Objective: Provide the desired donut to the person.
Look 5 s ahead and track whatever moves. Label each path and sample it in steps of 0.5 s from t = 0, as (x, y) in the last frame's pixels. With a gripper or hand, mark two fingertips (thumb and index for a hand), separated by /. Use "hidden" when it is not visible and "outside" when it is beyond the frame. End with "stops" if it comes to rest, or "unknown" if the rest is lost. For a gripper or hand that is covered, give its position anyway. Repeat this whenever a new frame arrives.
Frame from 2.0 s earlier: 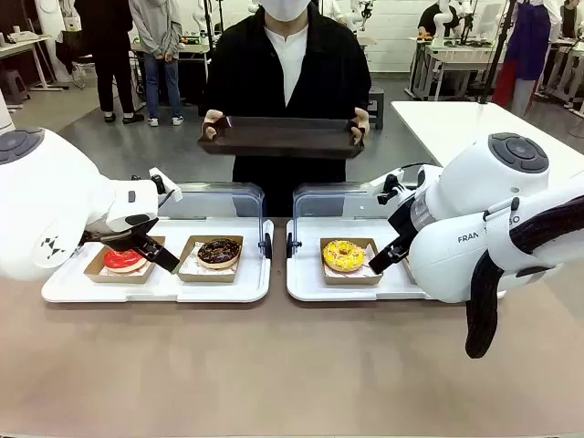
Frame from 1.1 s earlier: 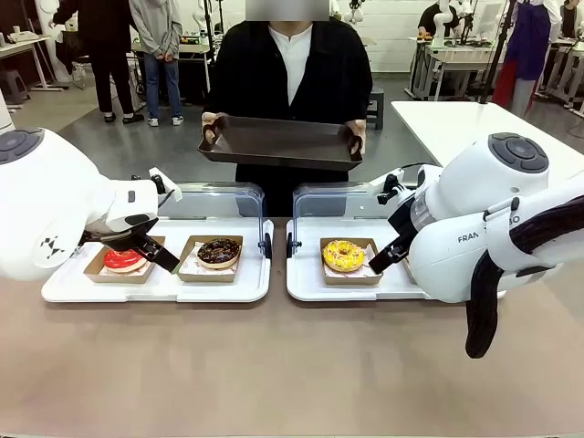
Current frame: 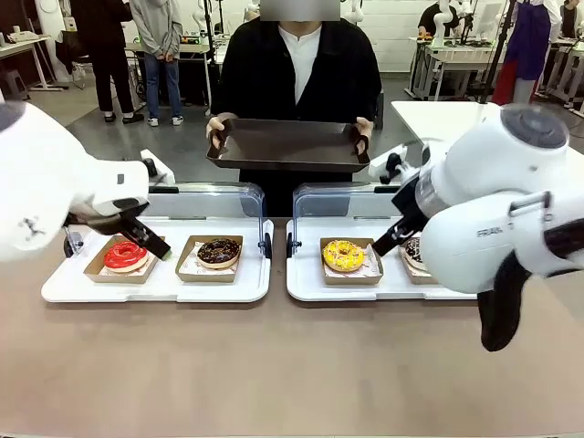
black serving tray with handles: (288, 145) (277, 144) (276, 142) (276, 142) (276, 142) (277, 141) (279, 139) (281, 140) (284, 139) (292, 131) (295, 134)
hand on the left: (223, 128)/(217, 145) (210, 128)/(204, 144) (207, 125)/(202, 141) (208, 124)/(203, 141) (209, 125)/(203, 141) (210, 125)/(204, 141) (212, 124)/(206, 141) (214, 125)/(209, 141) (209, 118)/(200, 131) (172, 100)/(151, 105) (132, 138)/(121, 164)
hand on the right: (357, 126)/(360, 148) (350, 123)/(349, 144) (350, 121)/(348, 139) (351, 121)/(349, 139) (351, 121)/(352, 142) (351, 122)/(355, 142) (351, 124)/(357, 142) (350, 126)/(357, 143) (350, 126)/(357, 143) (356, 121)/(363, 140) (357, 121)/(365, 140)
robot's left gripper: (168, 260)/(139, 238) (125, 214)/(91, 186) (112, 206)/(76, 177) (110, 198)/(73, 177) (90, 131)/(87, 133) (29, 101)/(50, 108) (39, 119)/(44, 124) (41, 125)/(45, 127) (37, 124)/(41, 127) (40, 131)/(49, 135) (28, 131)/(44, 134)
robot's right gripper: (408, 232)/(376, 254) (418, 194)/(383, 230) (439, 194)/(399, 231) (451, 181)/(408, 209) (491, 95)/(469, 112) (542, 89)/(544, 94) (528, 122)/(505, 122) (528, 123)/(504, 124) (527, 123)/(504, 124) (528, 120)/(506, 119) (515, 108)/(520, 107)

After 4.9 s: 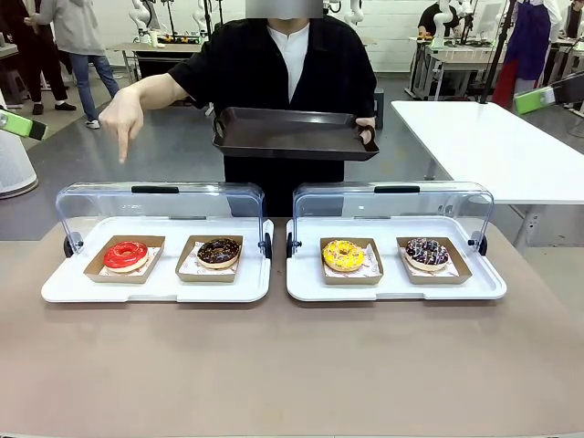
hand on the left: (133, 137)/(122, 162) (129, 144)/(117, 170) (123, 145)/(113, 172) (116, 148)/(106, 173) (121, 147)/(111, 173) (126, 146)/(116, 173) (130, 145)/(120, 172) (132, 147)/(122, 174) (133, 149)/(123, 176) stops
robot's left gripper: (31, 132)/(47, 134) (25, 132)/(42, 135) (26, 132)/(42, 135) (26, 132)/(42, 135) (26, 132)/(42, 135) (46, 170)/(69, 161) (64, 229)/(94, 202) (96, 295)/(120, 262) (104, 295)/(125, 261) (103, 296)/(125, 263) (119, 290)/(139, 260)

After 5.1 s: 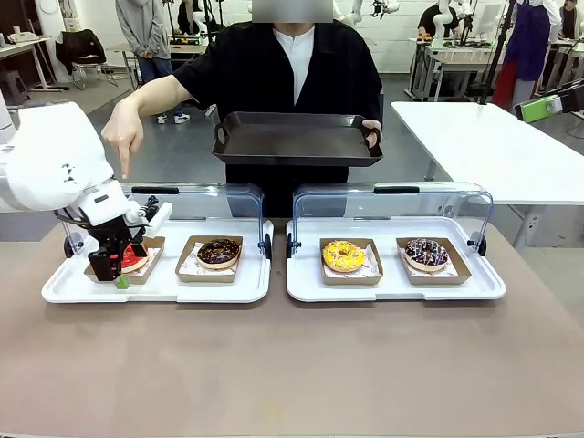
red glazed donut in cardboard box: (125, 258) (125, 258) (125, 258) (126, 258) (125, 258) (103, 250) (59, 207) (50, 165) (59, 159) stops
black serving tray with handles: (297, 139) (297, 139) (297, 138) (296, 138) (296, 139) (297, 139) (295, 139) (295, 141) (289, 142) (277, 162) (274, 176)
hand on the left: (134, 151)/(125, 178) (134, 151)/(124, 178) (134, 149)/(125, 177) (134, 149)/(125, 176) (134, 148)/(124, 176) (133, 147)/(123, 172) (145, 144)/(137, 166) (206, 140)/(203, 150) (220, 129)/(214, 144) (198, 145)/(190, 161) (194, 156)/(188, 169)
hand on the right: (363, 123)/(370, 143) (363, 122)/(370, 142) (362, 121)/(370, 141) (361, 122)/(369, 142) (362, 122)/(369, 142) (362, 122)/(370, 142) (362, 123)/(369, 143) (360, 125)/(368, 144) (358, 126)/(366, 146) (363, 136)/(370, 162) (359, 144)/(367, 175)
robot's left gripper: (123, 288)/(142, 259) (126, 288)/(144, 261) (137, 282)/(141, 276) (137, 284)/(141, 277) (139, 280)/(139, 280) (114, 270)/(114, 269) (58, 211)/(58, 211) (59, 173)/(60, 173) (73, 165)/(73, 165) stops

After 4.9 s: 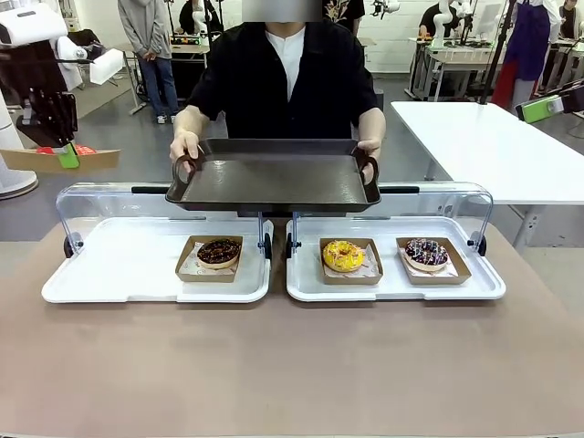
red glazed donut in cardboard box: (60, 159) (64, 143) (87, 66) (162, 92) (197, 124) (220, 149) (218, 159) (213, 157) (213, 158) (211, 160) (208, 160)
black serving tray with handles: (274, 176) (274, 173) (274, 172) (270, 170) (271, 167) (270, 166) (267, 168) (267, 165) (269, 166) (266, 168) (263, 168)
hand on the left: (194, 157)/(188, 170) (194, 153)/(187, 166) (194, 152)/(186, 166) (192, 151)/(182, 164) (190, 148)/(181, 164) (189, 147)/(180, 164) (185, 147)/(177, 166) (184, 143)/(175, 162) (186, 144)/(177, 161) (182, 145)/(174, 163) (180, 146)/(171, 163)
hand on the right: (359, 145)/(367, 175) (362, 139)/(367, 172) (360, 141)/(367, 172) (357, 139)/(364, 169) (354, 138)/(365, 166) (351, 139)/(365, 165) (348, 141)/(361, 167) (348, 140)/(361, 165) (349, 141)/(363, 166) (347, 143)/(360, 168) (343, 142)/(356, 168)
robot's left gripper: (73, 166)/(73, 165) (77, 149)/(78, 149) (103, 74)/(104, 74) (190, 100)/(190, 100) (233, 132)/(233, 132) (244, 157)/(244, 157) (243, 175)/(243, 175) (233, 171)/(236, 156) (235, 168)/(237, 157) (233, 165)/(236, 148) (218, 153)/(226, 136)

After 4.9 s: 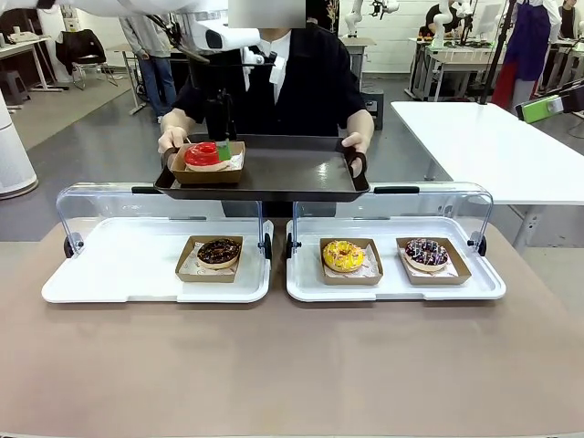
red glazed donut in cardboard box: (208, 161) (210, 159) (214, 157) (219, 153) (225, 147) (232, 141) (237, 136) (236, 136) (234, 135) (231, 133) (224, 130)
black serving tray with handles: (262, 169) (265, 166) (269, 163) (274, 159) (276, 153) (278, 148) (280, 143) (279, 143) (277, 142) (274, 139) (267, 135)
hand on the left: (180, 146)/(171, 163) (180, 145)/(172, 163) (183, 143)/(176, 160) (190, 139)/(181, 155) (198, 135)/(190, 150) (207, 130)/(200, 145) (214, 127)/(208, 141) (214, 128)/(207, 141) (212, 127)/(205, 140) (210, 125)/(203, 139) (204, 120)/(196, 136)
hand on the right: (343, 142)/(356, 169) (344, 140)/(357, 166) (347, 137)/(360, 162) (352, 135)/(363, 158) (349, 134)/(360, 153) (345, 134)/(356, 147) (342, 133)/(352, 143) (343, 130)/(354, 143) (383, 120)/(391, 129) (437, 135)/(432, 150) (455, 149)/(443, 169)
robot's left gripper: (226, 159)/(232, 141) (157, 138)/(172, 119) (118, 164)/(132, 141) (119, 165)/(134, 142) (91, 159)/(105, 144) (50, 144)/(71, 132) (36, 146)/(56, 130) stops

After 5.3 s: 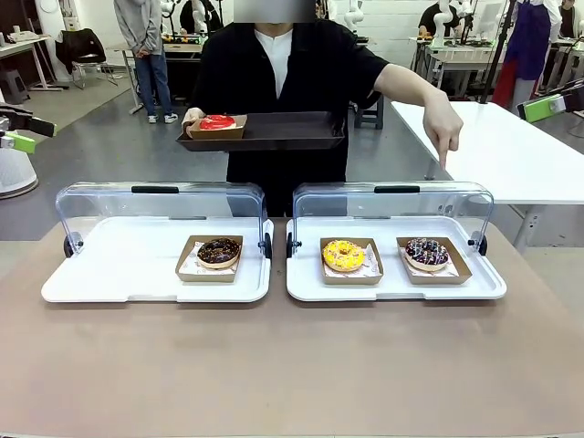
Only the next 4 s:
black serving tray with handles: (262, 131) (255, 134) (255, 137) (261, 140) (266, 142) stops
hand on the right: (454, 149)/(443, 169) (444, 148)/(434, 168) (438, 149)/(429, 170) (430, 148)/(430, 173) (422, 148)/(431, 177) stops
robot's right gripper: (519, 114)/(525, 114) (519, 114)/(525, 114) (518, 137)/(551, 146) (502, 147)/(542, 169) (486, 196)/(518, 229) (490, 240)/(516, 272) (483, 237)/(502, 267) (483, 239)/(502, 268) (468, 246)/(480, 275)

